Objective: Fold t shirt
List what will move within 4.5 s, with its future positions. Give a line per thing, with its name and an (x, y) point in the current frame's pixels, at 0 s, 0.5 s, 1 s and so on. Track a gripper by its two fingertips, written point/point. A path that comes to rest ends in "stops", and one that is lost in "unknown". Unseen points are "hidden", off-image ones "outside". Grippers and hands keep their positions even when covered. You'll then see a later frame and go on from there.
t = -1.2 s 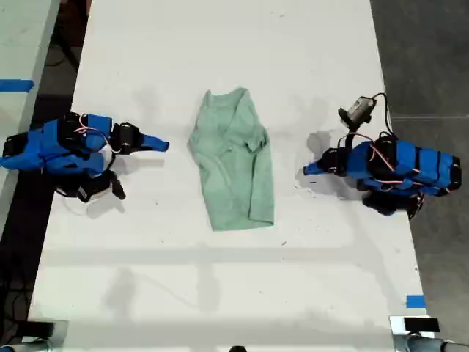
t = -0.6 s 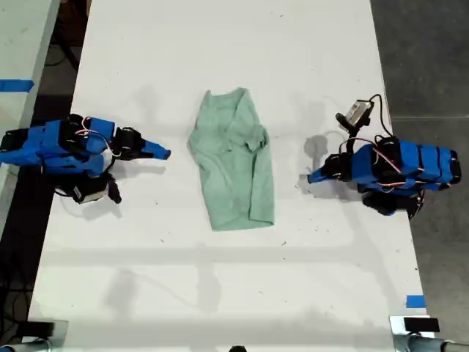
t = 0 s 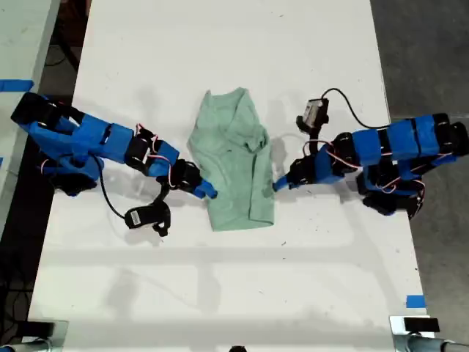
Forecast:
light green t-shirt: (233, 161) (232, 162) (230, 163) (230, 149) (232, 132) stops
robot's left gripper: (213, 197)/(218, 197) (214, 214)/(224, 214) (218, 217)/(218, 217) (215, 167)/(215, 167) (195, 88)/(205, 82) (145, 61)/(145, 61) (159, 161)/(158, 161) (160, 179)/(162, 178) (162, 173)/(164, 172) (162, 173)/(165, 172)
robot's right gripper: (285, 184)/(294, 185) (272, 200)/(283, 199) (264, 207)/(266, 207) (251, 163)/(253, 163) (275, 95)/(290, 101) (324, 85)/(325, 85) (316, 155)/(316, 155) (307, 182)/(309, 182) (311, 185)/(314, 186) (311, 185)/(314, 186)

